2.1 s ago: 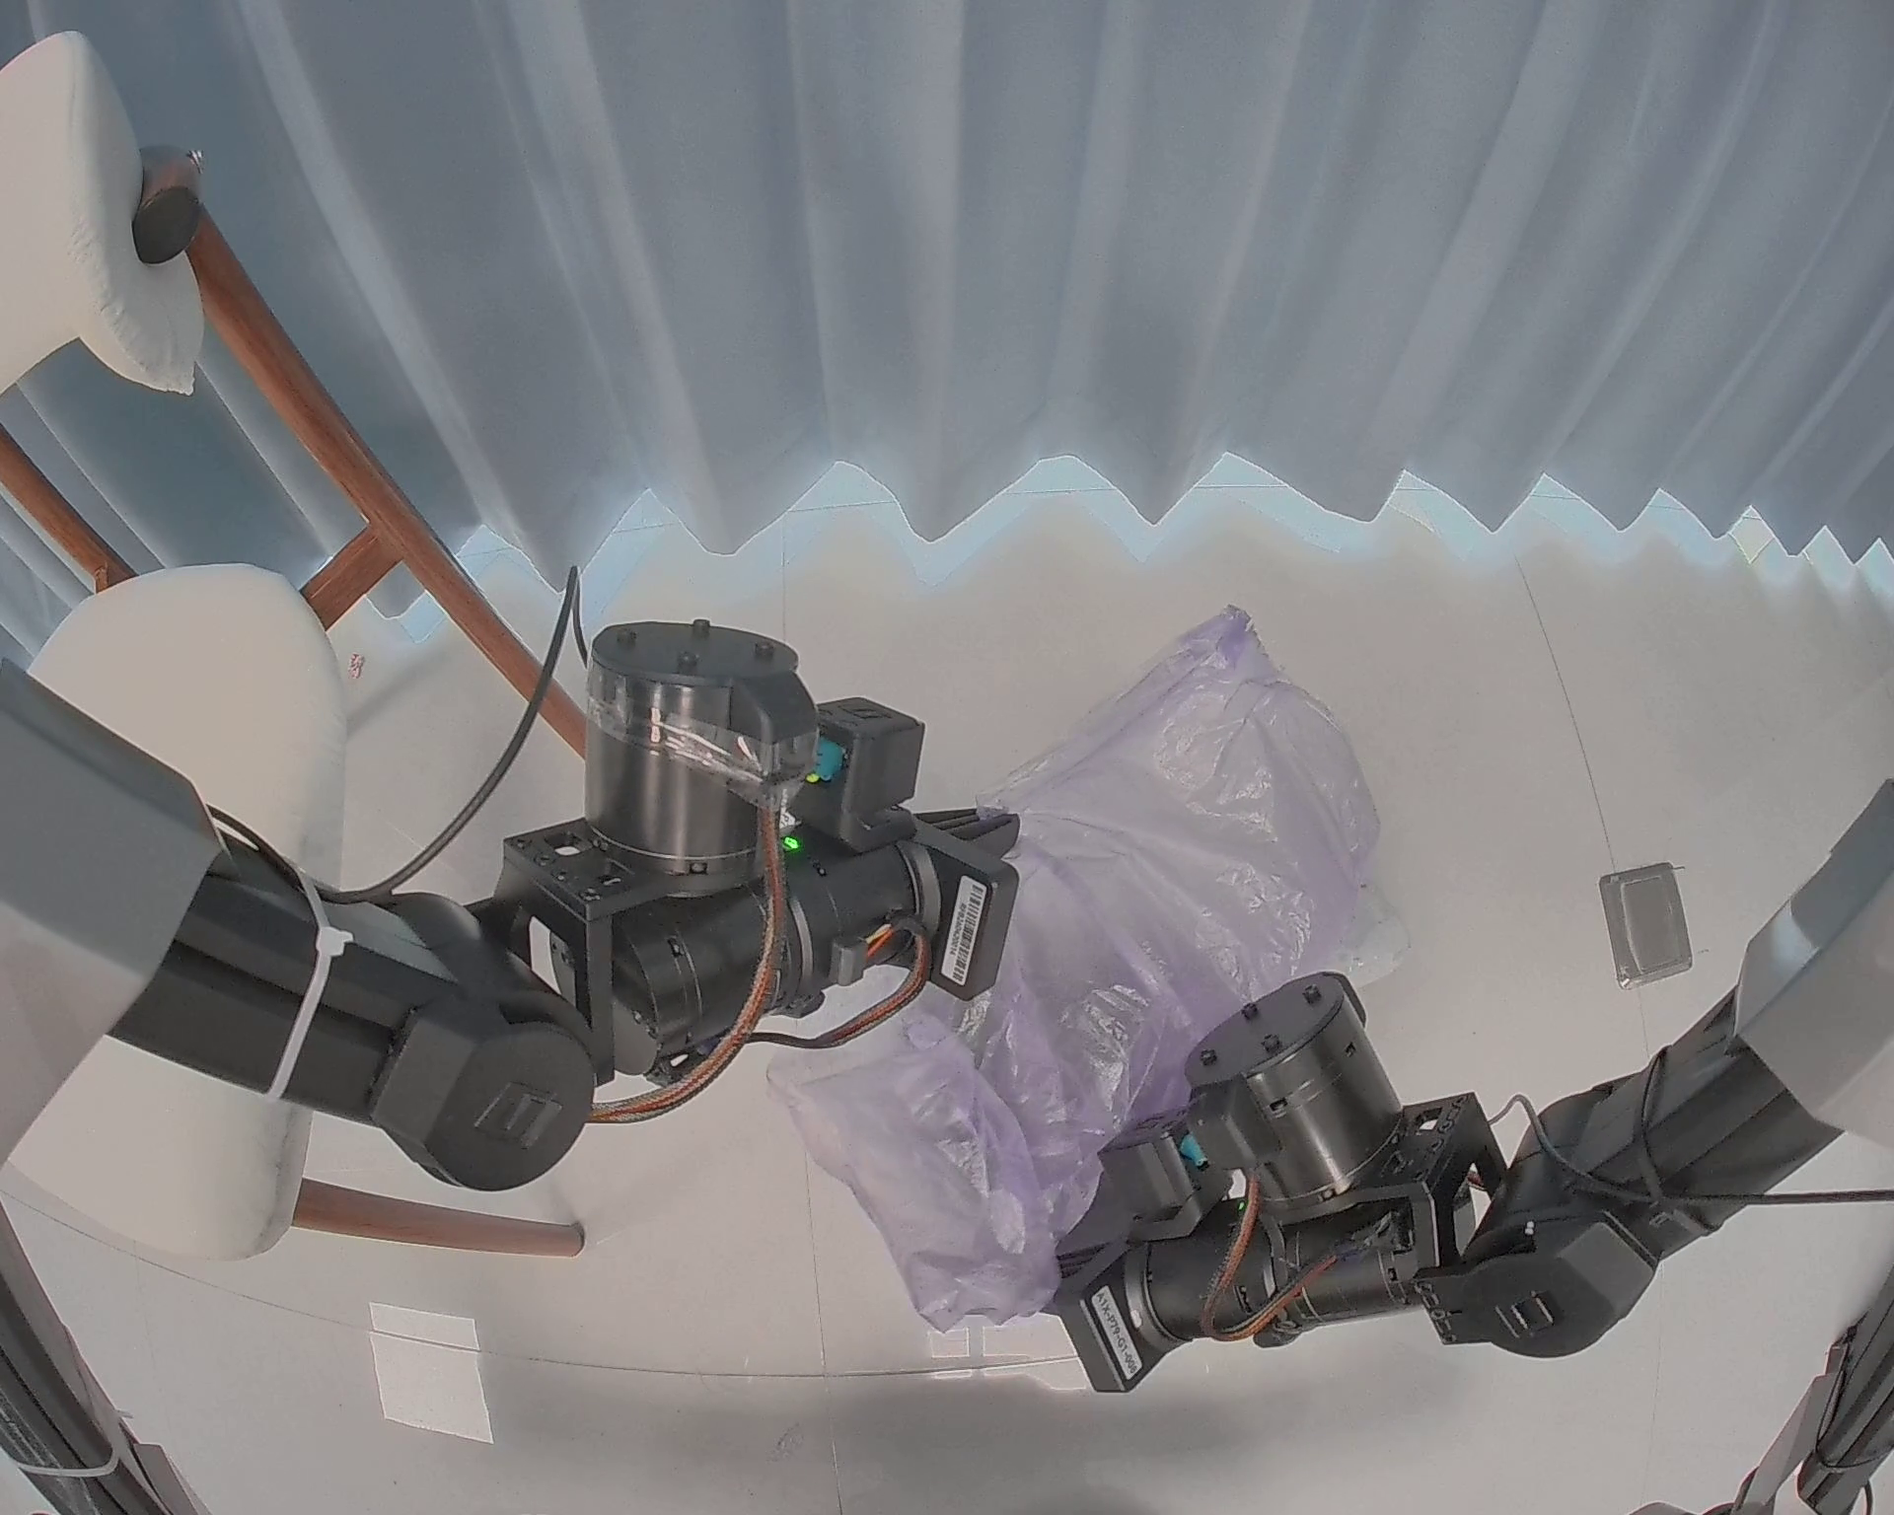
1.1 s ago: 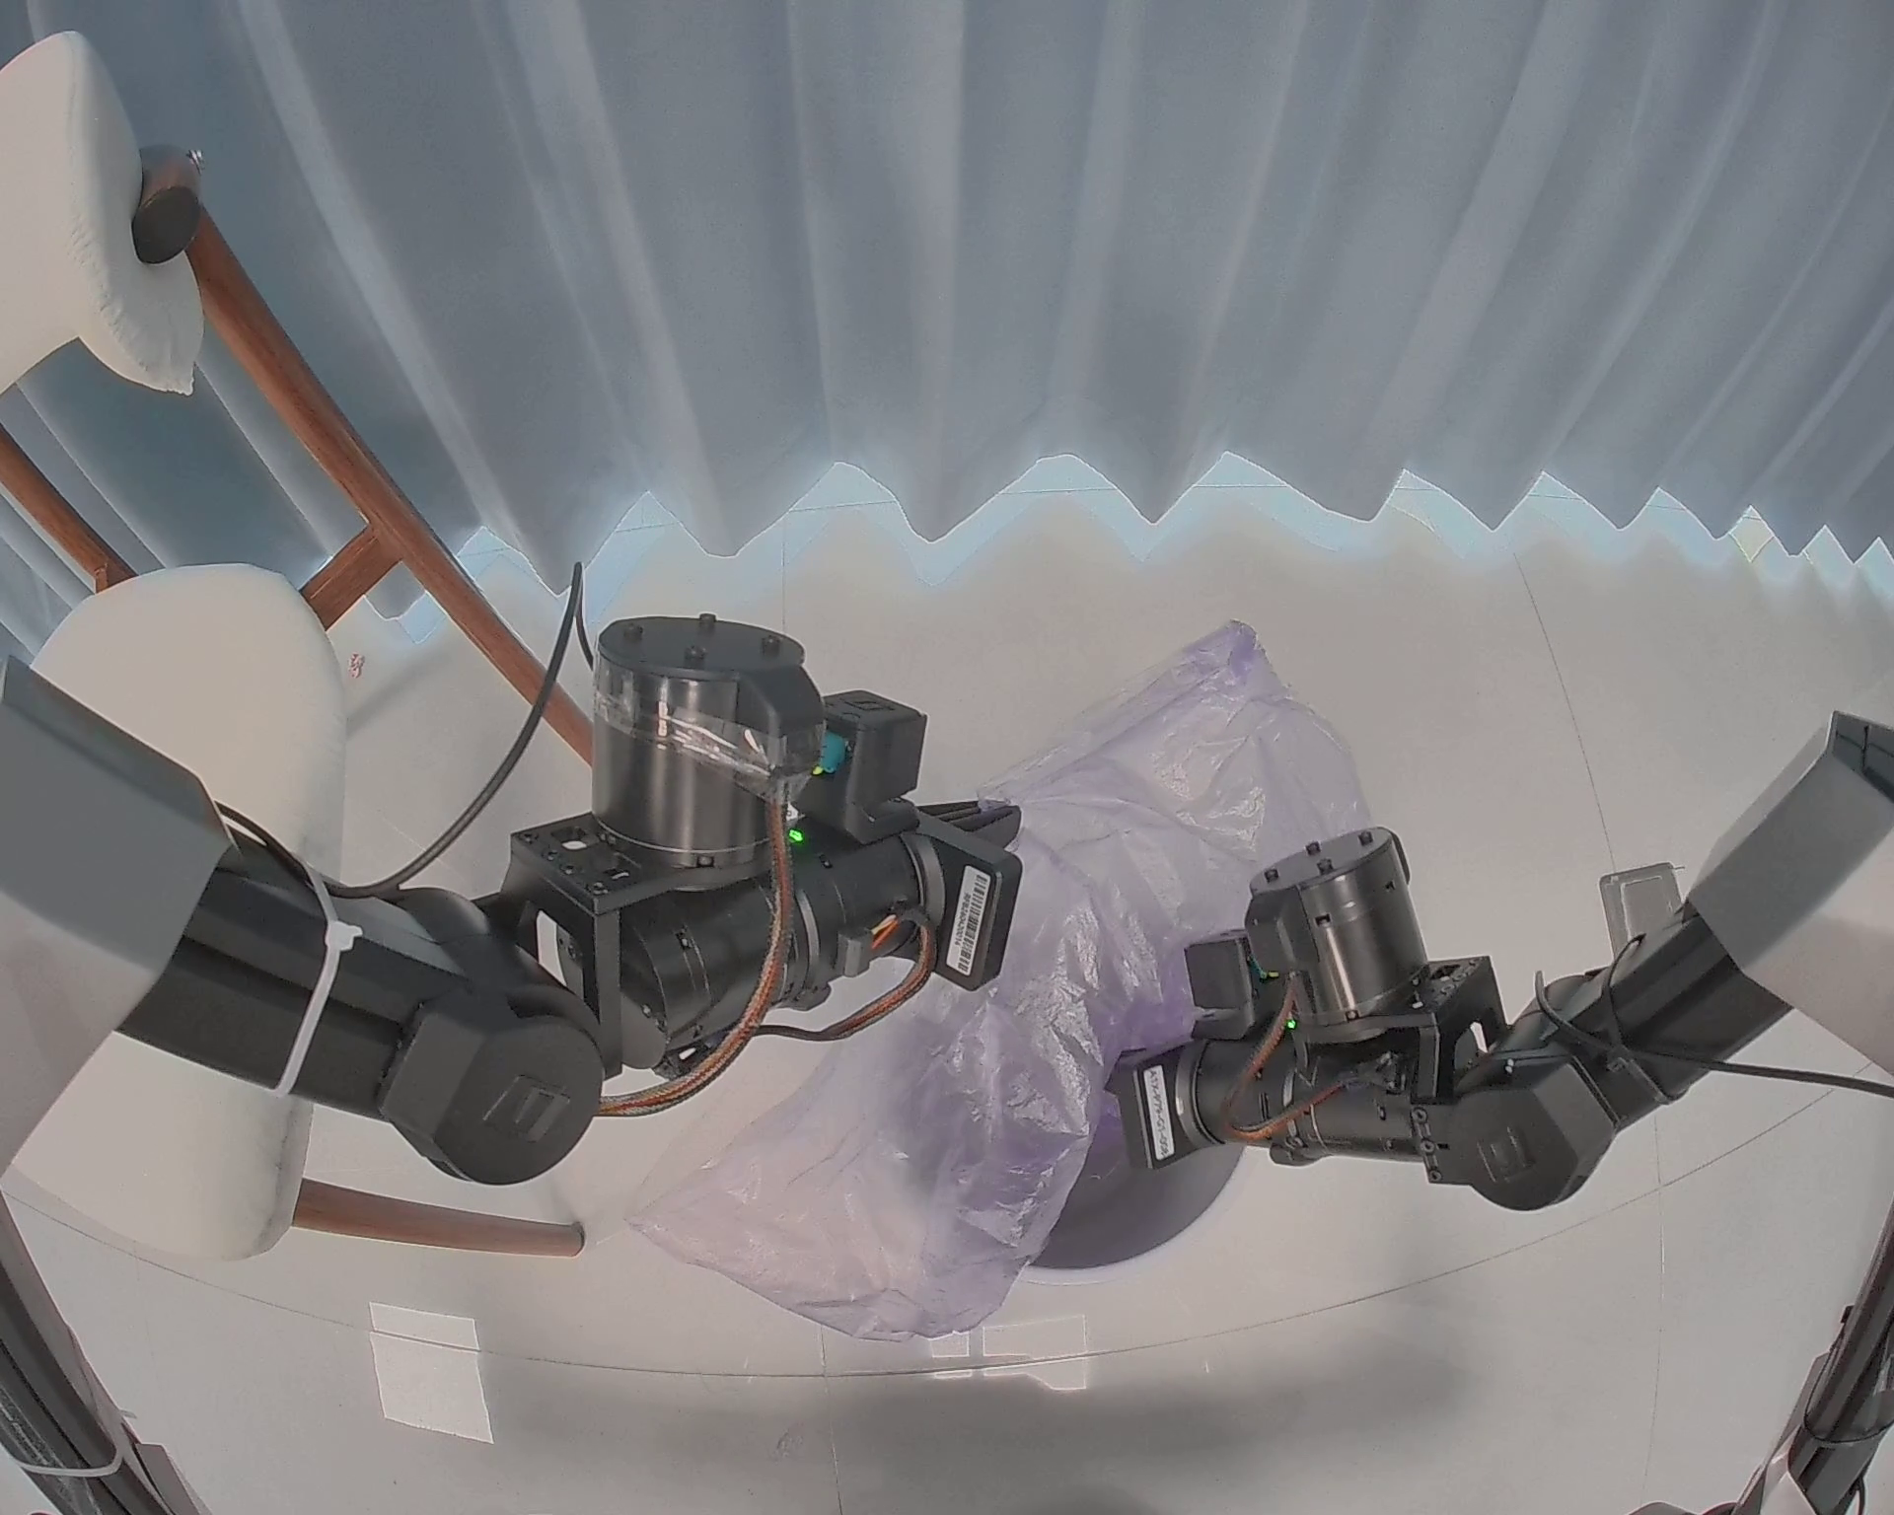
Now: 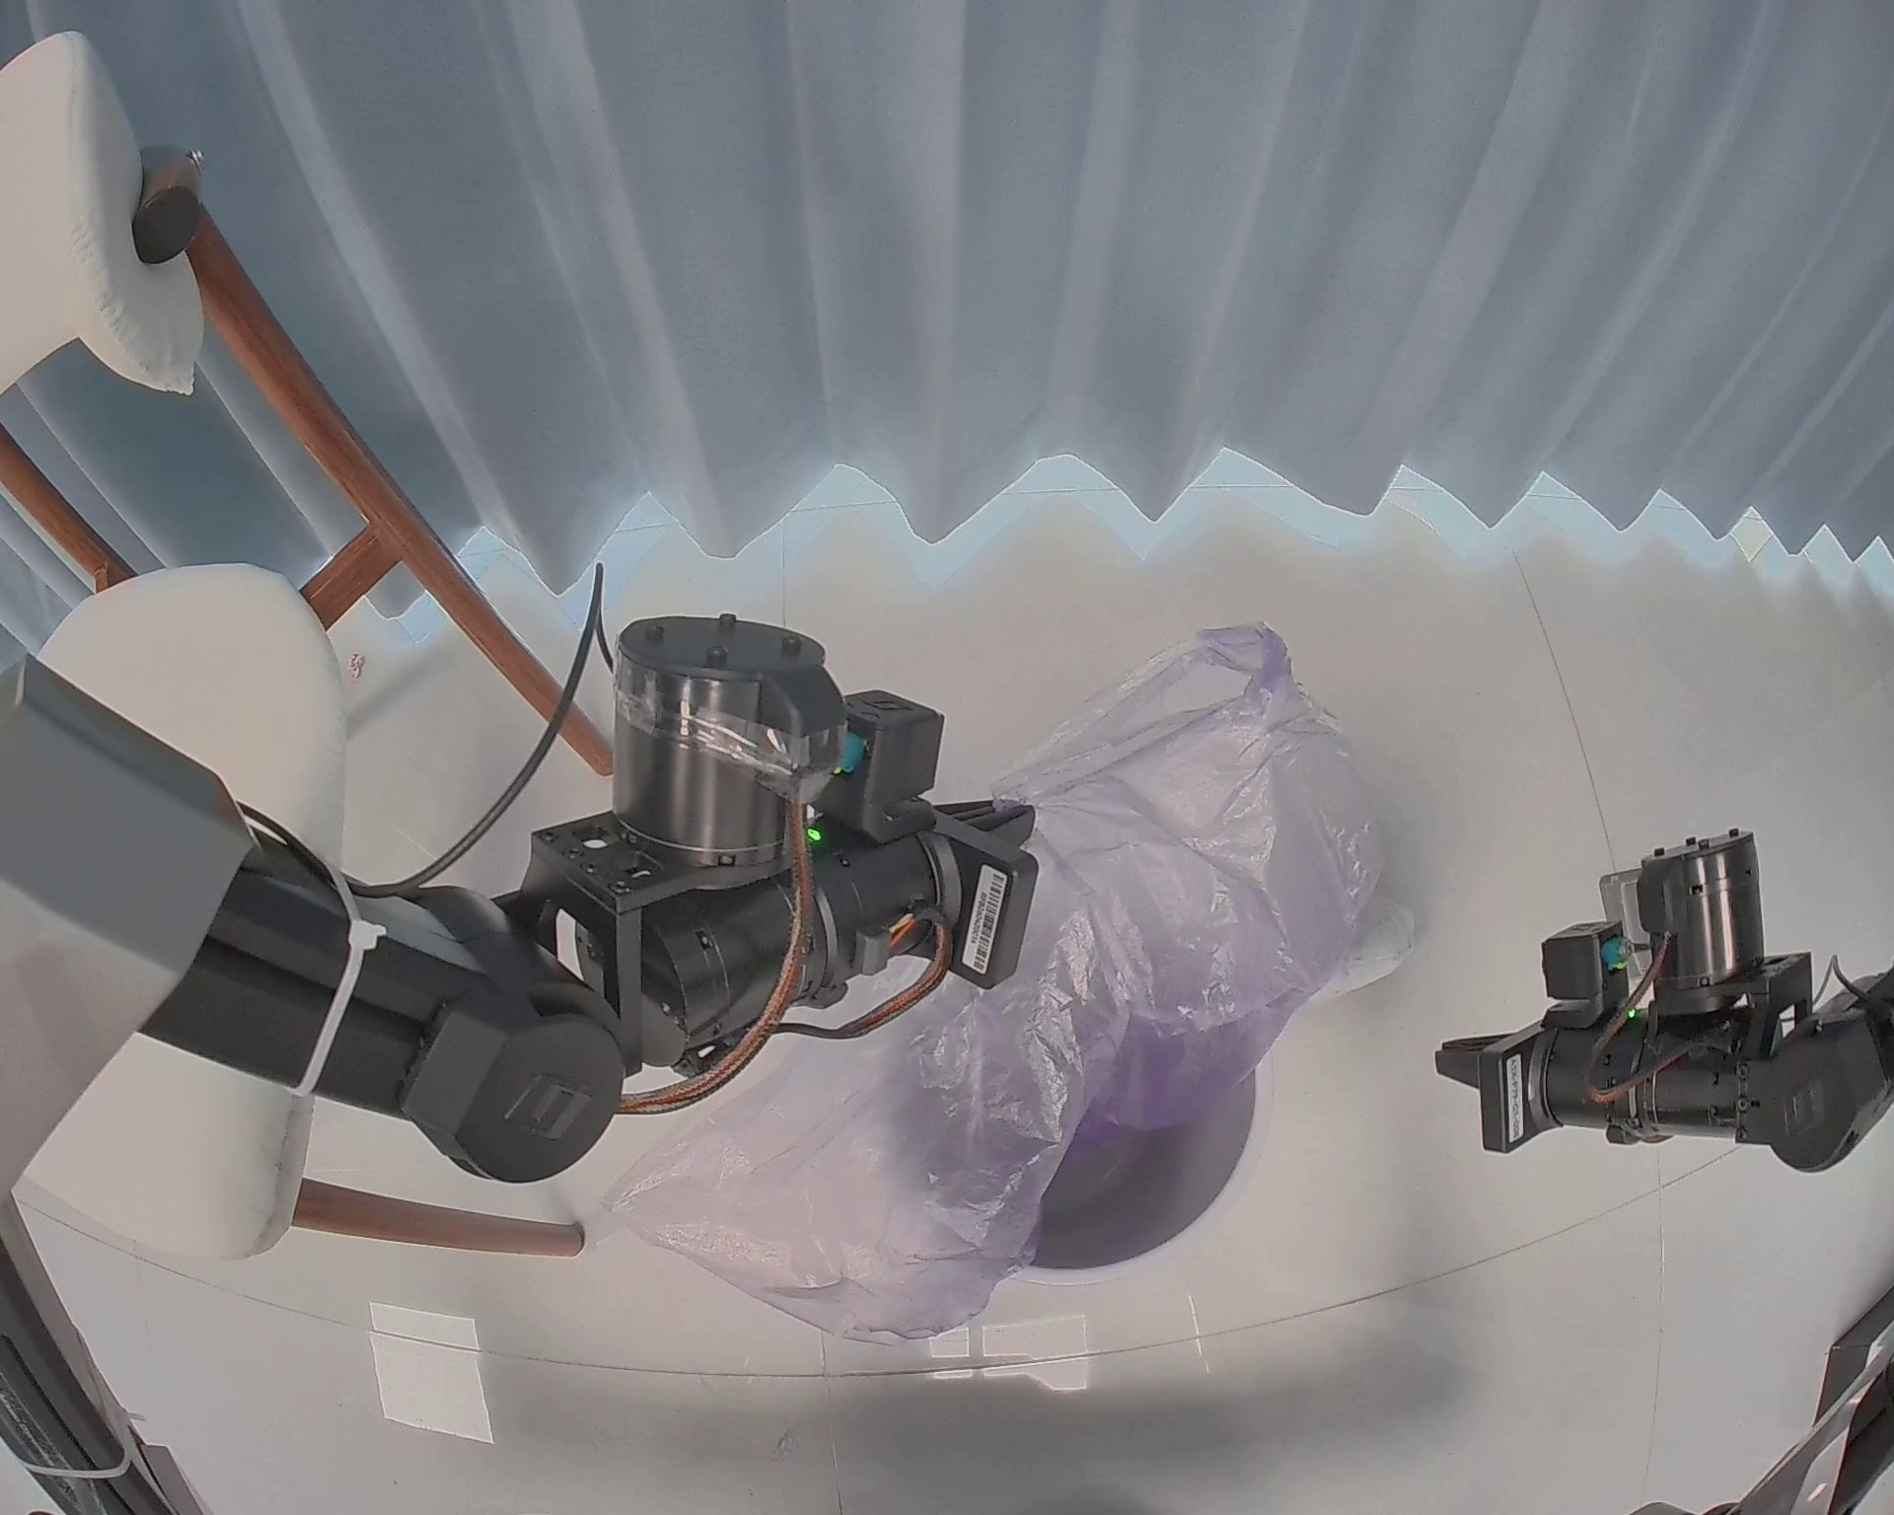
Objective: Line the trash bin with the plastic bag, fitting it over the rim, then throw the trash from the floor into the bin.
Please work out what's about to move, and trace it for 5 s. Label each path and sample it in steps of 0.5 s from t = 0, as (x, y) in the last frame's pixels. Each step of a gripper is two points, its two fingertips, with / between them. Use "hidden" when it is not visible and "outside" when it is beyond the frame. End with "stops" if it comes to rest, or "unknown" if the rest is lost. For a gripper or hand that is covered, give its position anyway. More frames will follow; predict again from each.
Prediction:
purple plastic bag: (1036, 1000) (1030, 1003) (988, 1039) (1012, 1018) (1036, 997) (1040, 997) (1044, 997) (1048, 997) (1059, 997) stops
robot's left gripper: (1017, 812)/(1026, 816) (1016, 822)/(1025, 826) (1014, 820)/(1023, 825) (1010, 821)/(1020, 825) (1010, 818)/(1020, 822) (1002, 816)/(1011, 820) (969, 861)/(979, 866) (1026, 898)/(1036, 904) (1067, 937)/(1077, 943) (1104, 985)/(1113, 992) (1131, 1034)/(1141, 1040)
robot's right gripper: (1444, 1066)/(1450, 1063) (1382, 936)/(1388, 933) (1161, 975)/(1168, 971) (1132, 1045)/(1139, 1041) (1288, 1070)/(1295, 1066) (1325, 1224)/(1332, 1219) (1286, 1010)/(1293, 1010) (1352, 917)/(1421, 1035) (1291, 906)/(1403, 1046) (1178, 900)/(1311, 1027) (1179, 978)/(1246, 1032)

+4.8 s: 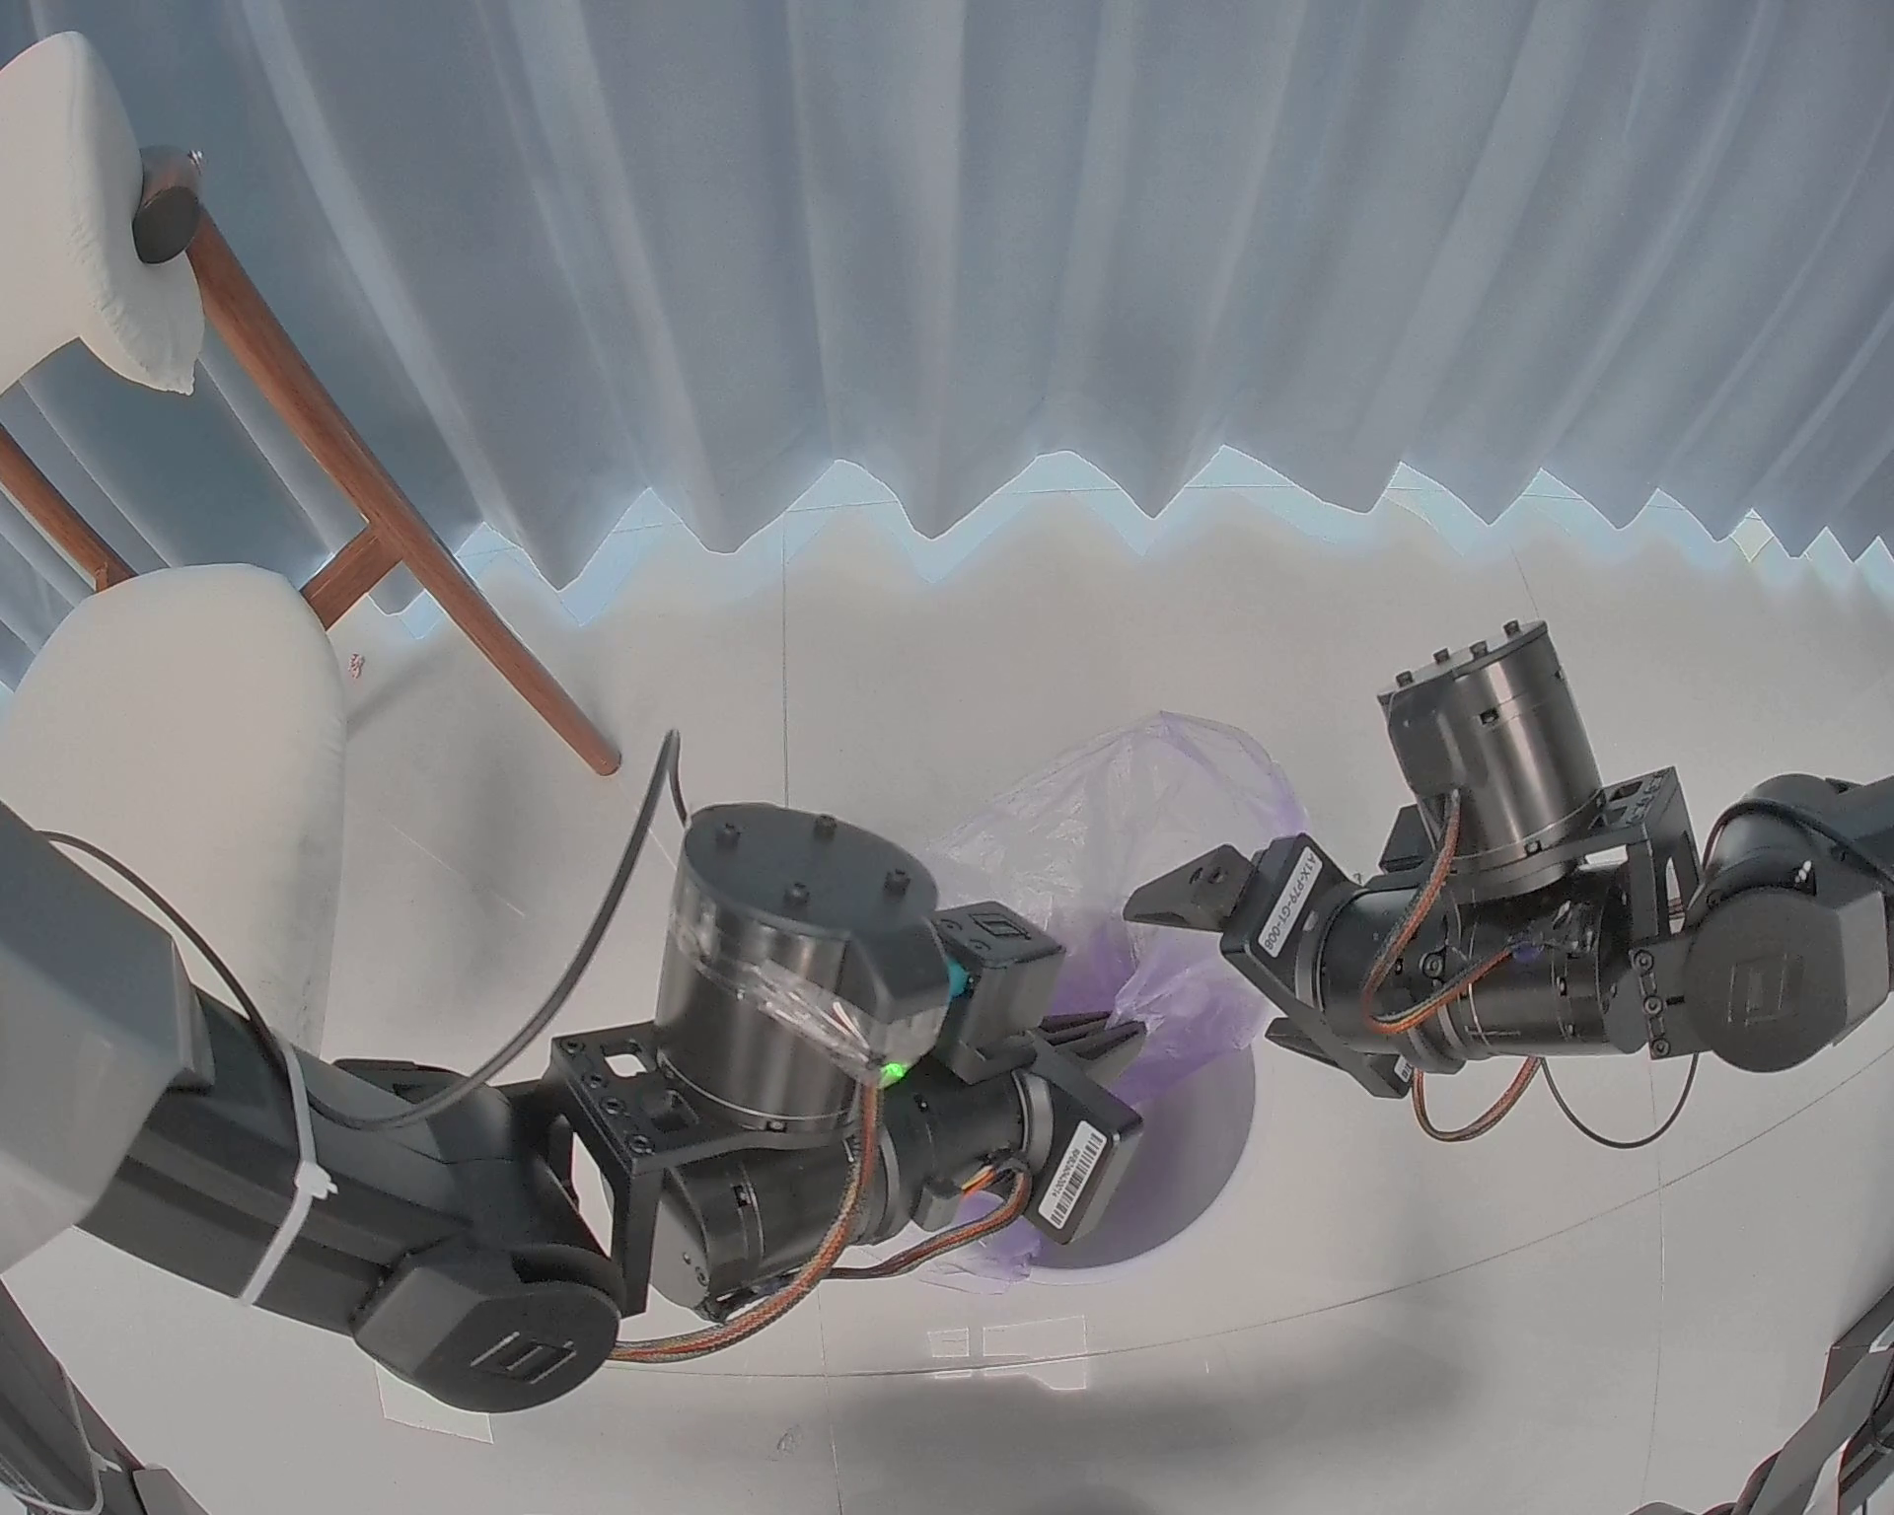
purple plastic bag: (1065, 994) (1070, 994) (1082, 1007) (1101, 1030) (1116, 1045) (1119, 1046) (1117, 1043) (1107, 1037) (1102, 1059) (1108, 1057) (1109, 1039)
robot's left gripper: (1126, 1026)/(1136, 1032) (1128, 1039)/(1137, 1046) (973, 971)/(1150, 1091) (835, 917)/(1016, 1018) (815, 915)/(978, 999) (860, 931)/(1014, 1004) (945, 966)/(957, 972) (922, 953)/(930, 957) (834, 1028)/(843, 1032) (809, 1069)/(817, 1073) (850, 1020)/(858, 1024)
robot's right gripper: (1141, 920)/(1277, 1037) (1214, 1032)/(1222, 1039) (1254, 1054)/(1262, 1059) (1346, 1113)/(1354, 1115) (1394, 1142)/(1401, 1143) (1378, 1151)/(1385, 1150) (1369, 1148)/(1377, 1148) (1381, 1131)/(1389, 1130) (1402, 1057)/(1408, 1055) (1421, 916)/(1427, 915) (1379, 980)/(1385, 978)

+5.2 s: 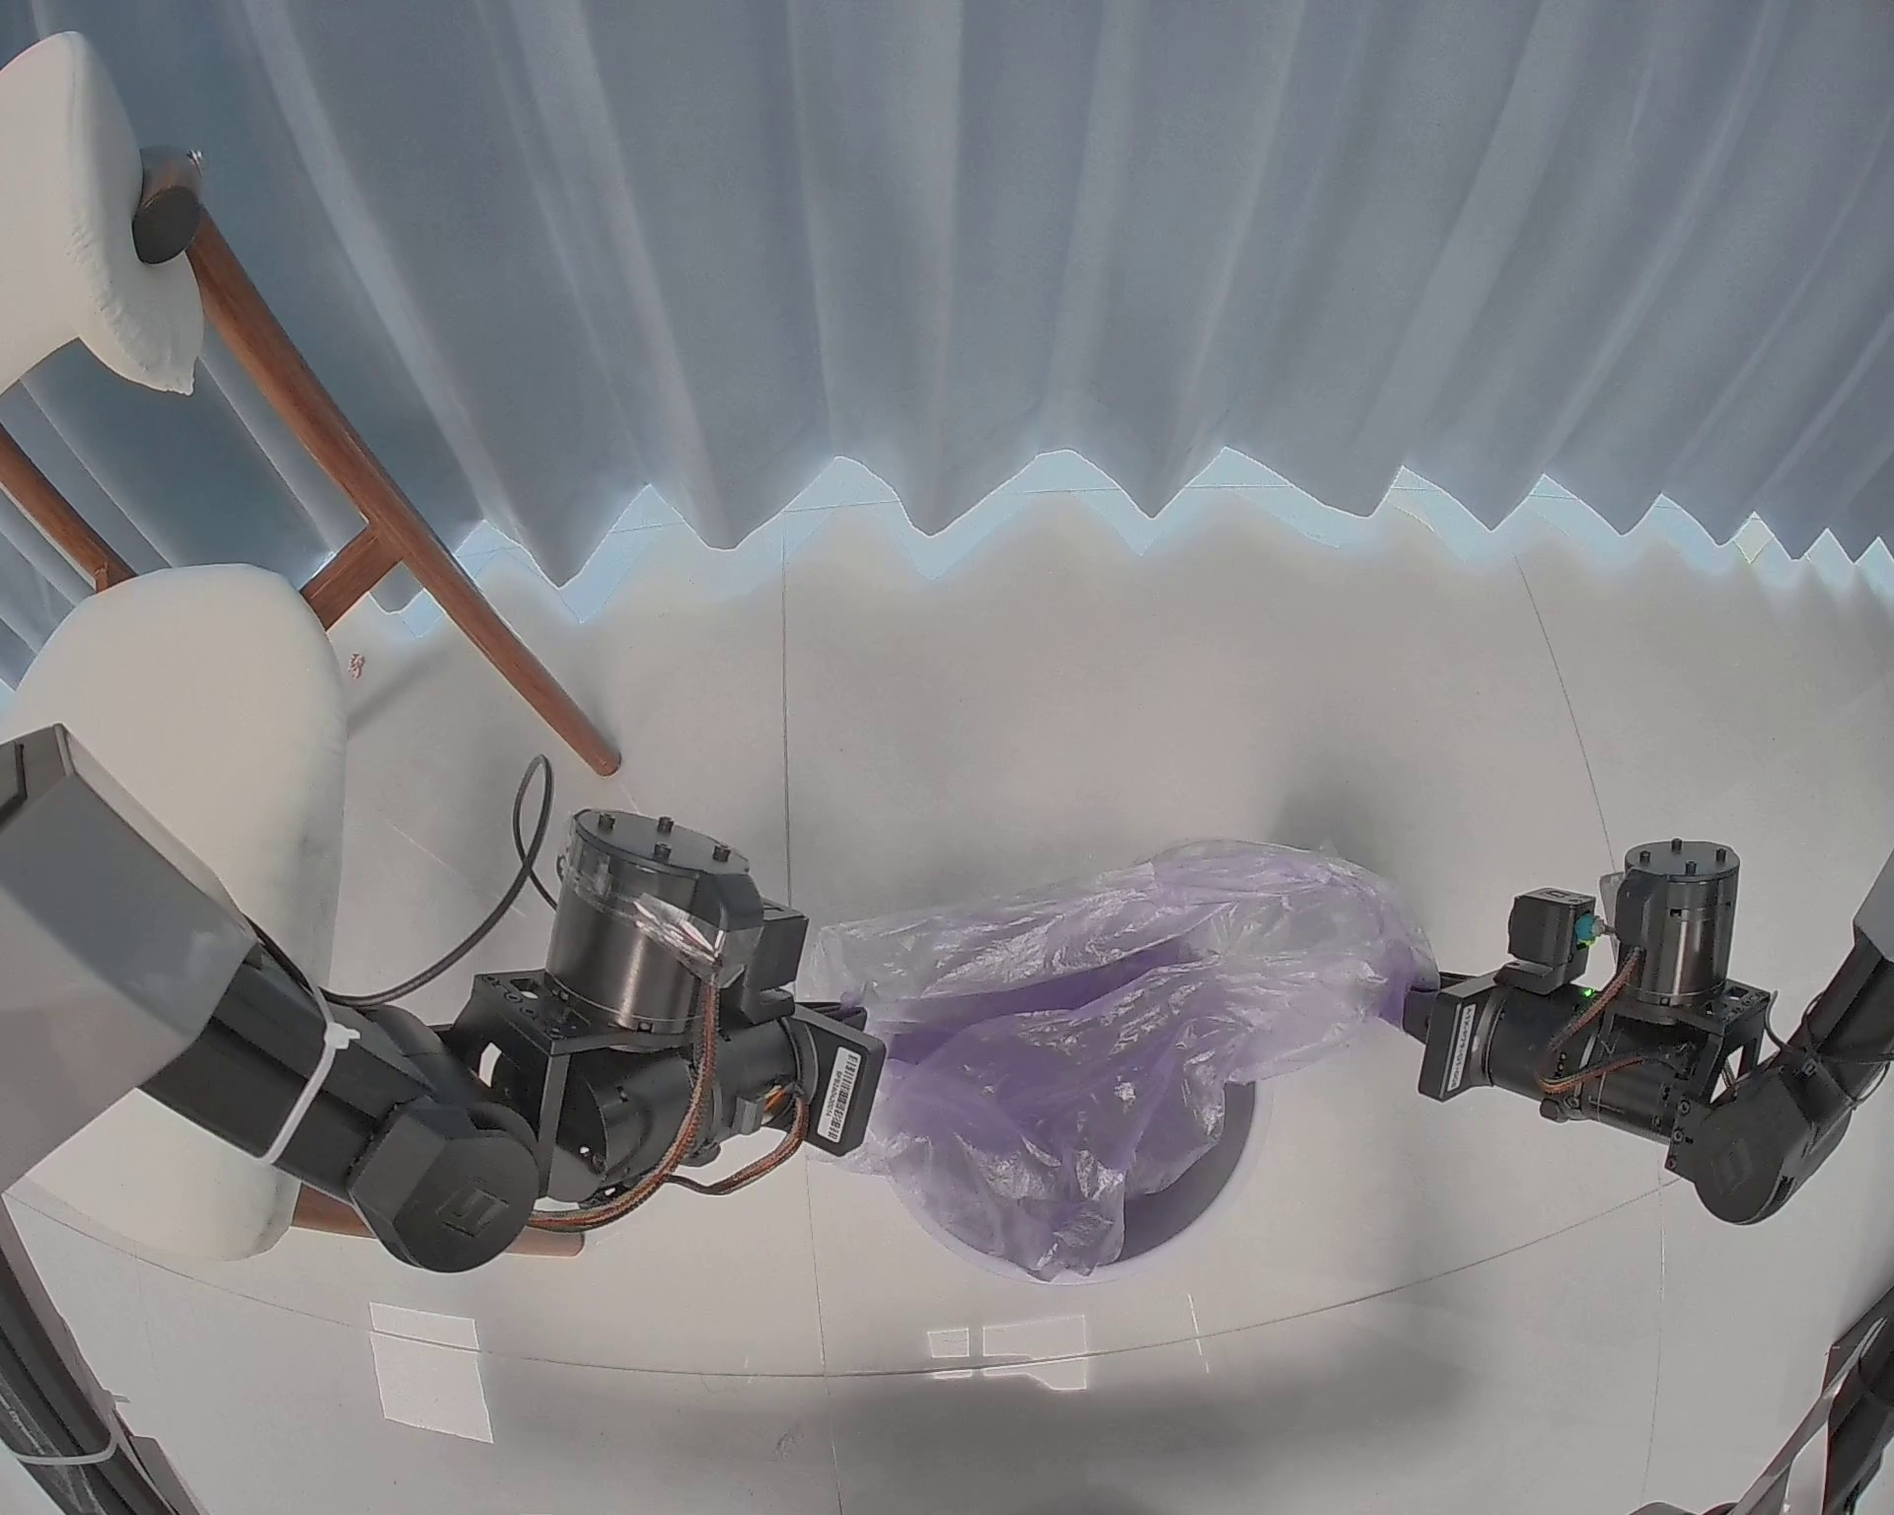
purple plastic bag: (1107, 1033) (1105, 1036) (1102, 1040) (1101, 1042) (1096, 1049) (1100, 1048) (1101, 1050) (1101, 1053) (1113, 1077) (1104, 1119) (1060, 1190)
robot's left gripper: (850, 1014)/(859, 1017) (849, 994)/(857, 998) (850, 986)/(859, 990) (851, 987)/(860, 990) (869, 1008)/(878, 1012) (874, 1014)/(883, 1018) (874, 1011)/(883, 1015) (870, 1011)/(879, 1014) (813, 1047)/(821, 1051) (779, 1099)/(788, 1103) (729, 1145)/(737, 1149)
robot's right gripper: (1368, 993)/(1387, 987) (1373, 1025)/(1470, 1032) (1386, 1057)/(1461, 1140) (1288, 1028)/(1386, 1138) (1109, 964)/(1250, 1055) (1061, 985)/(1207, 1054) (1075, 1001)/(1198, 1057) (1182, 1055)/(1190, 1058) (1285, 1211)/(1292, 1214) (1237, 1318)/(1245, 1320) (1133, 1398)/(1142, 1399)

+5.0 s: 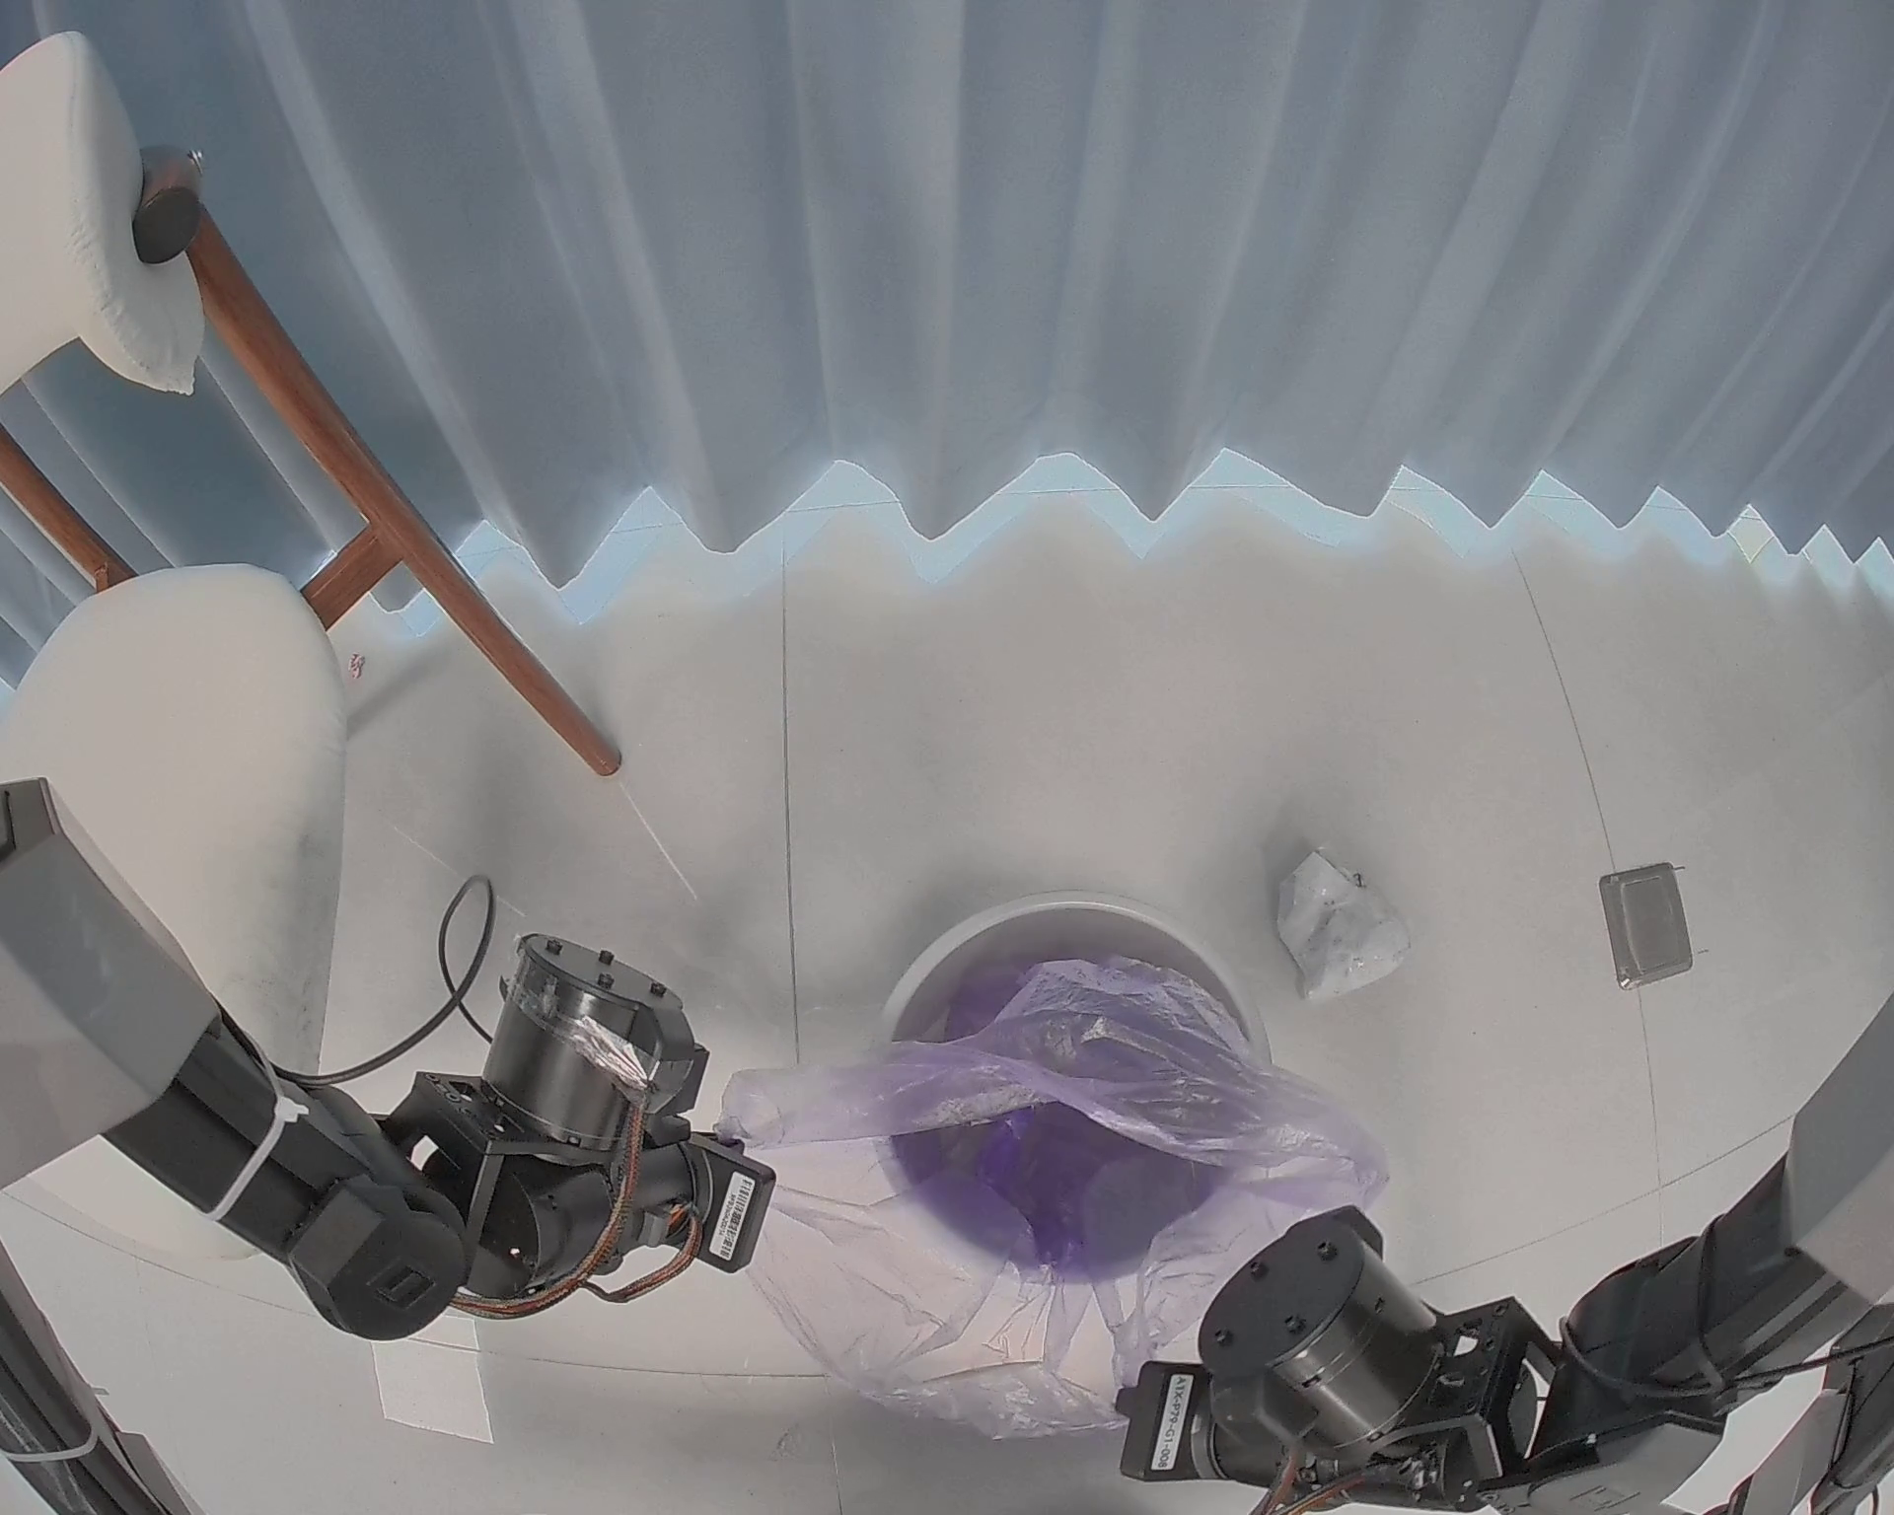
purple plastic bag: (1060, 1190) (1043, 1198) (1029, 1203) (1030, 1194) (1041, 1172) (1040, 1152) (1045, 1142) (1060, 1138) (1085, 1149) (1097, 1155) (1101, 1158)
robot's left gripper: (729, 1145)/(737, 1149) (707, 1160)/(716, 1164) (709, 1191)/(718, 1195) (732, 1172)/(740, 1175) (769, 1134)/(776, 1137) (755, 1082)/(763, 1084) (773, 1026)/(781, 1028) (788, 1016)/(796, 1018) (756, 1003)/(854, 1032) (695, 989)/(852, 1039) (705, 1006)/(867, 1081)
robot's right gripper: (1133, 1398)/(1142, 1399) (1100, 1445)/(1110, 1444) (1124, 1440)/(1133, 1439) (1182, 1395)/(1190, 1395) (1213, 1351)/(1221, 1352) (1233, 1342)/(1240, 1343) (1237, 1342)/(1245, 1342) (1184, 1367)/(1305, 1360) (1191, 1451)/(1348, 1411) (1225, 1424)/(1373, 1375) (1311, 1296)/(1453, 1259)

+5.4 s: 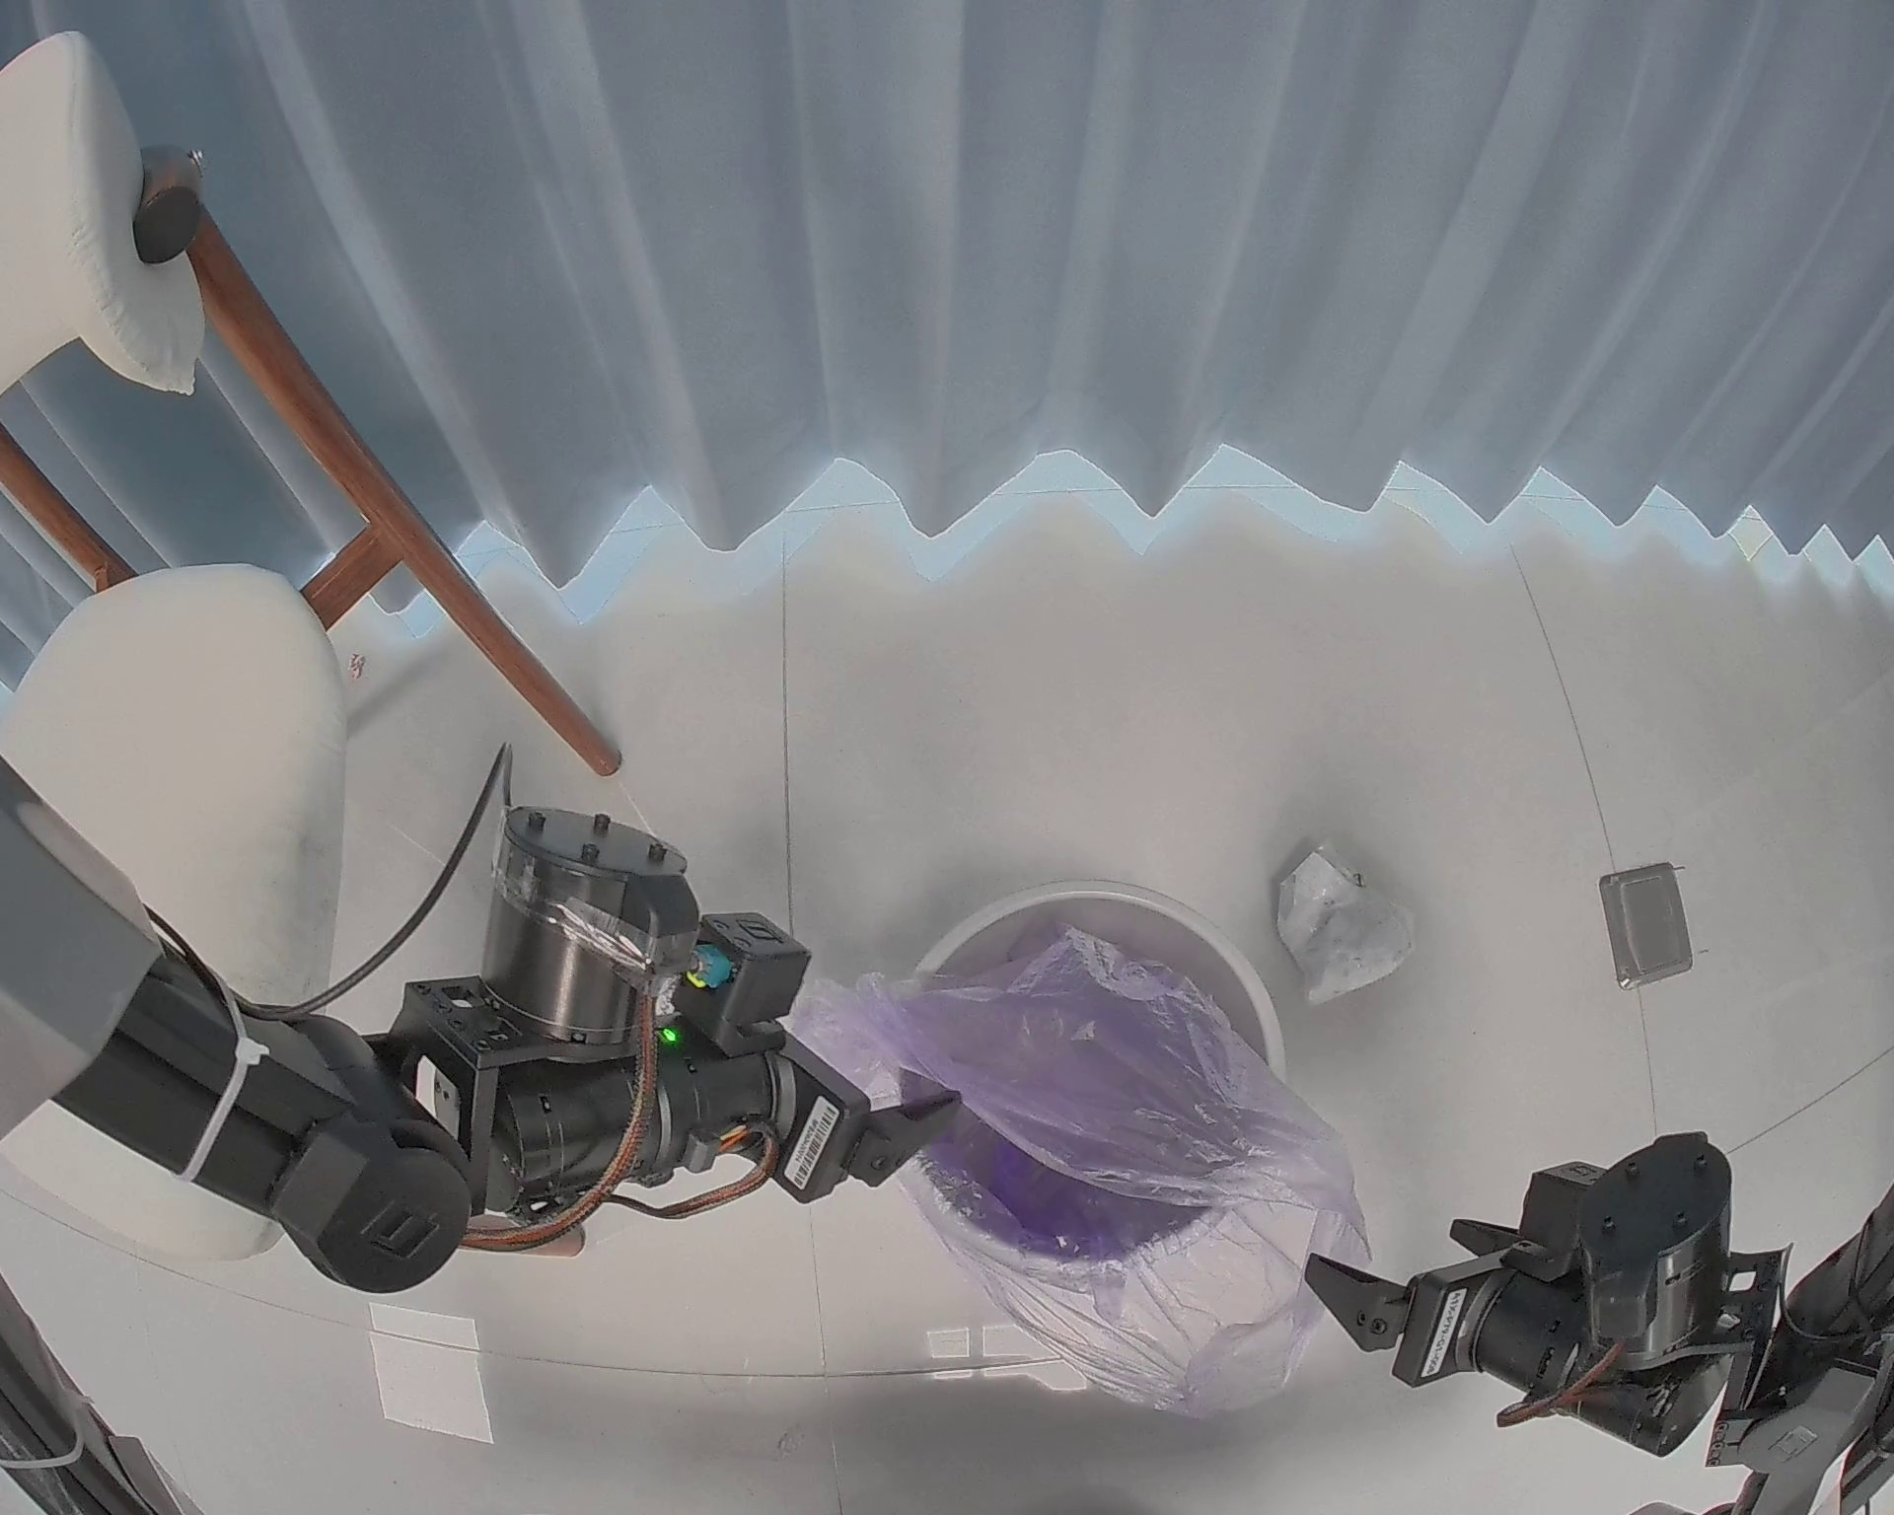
purple plastic bag: (1104, 1160) (1104, 1160) (1104, 1160) (1104, 1160) (1106, 1160) (1111, 1136) (1107, 1079) (1102, 1044) (1098, 1039) (1093, 1041) (1086, 1049)
robot's left gripper: (799, 987)/(947, 1097) (860, 1015)/(986, 1150) (940, 1006)/(1049, 1157) (1001, 1035)/(1103, 1182) (1054, 1068)/(1083, 1101) (1046, 1013)/(1052, 1019) (1014, 884)/(1021, 887) (1022, 841)/(1030, 843) (1035, 810)/(1042, 812) (1012, 845)/(1019, 846) (999, 820)/(1006, 821)
robot's right gripper: (1321, 1270)/(1461, 1239) (1260, 1293)/(1405, 1256) (1231, 1265)/(1374, 1235) (1233, 1262)/(1375, 1236) (1285, 1224)/(1318, 1220) (1320, 1150)/(1327, 1150) (1337, 1051)/(1342, 1052) (1361, 961)/(1365, 963) (1362, 923)/(1366, 926) (1345, 945)/(1350, 947) (1331, 962)/(1335, 964)

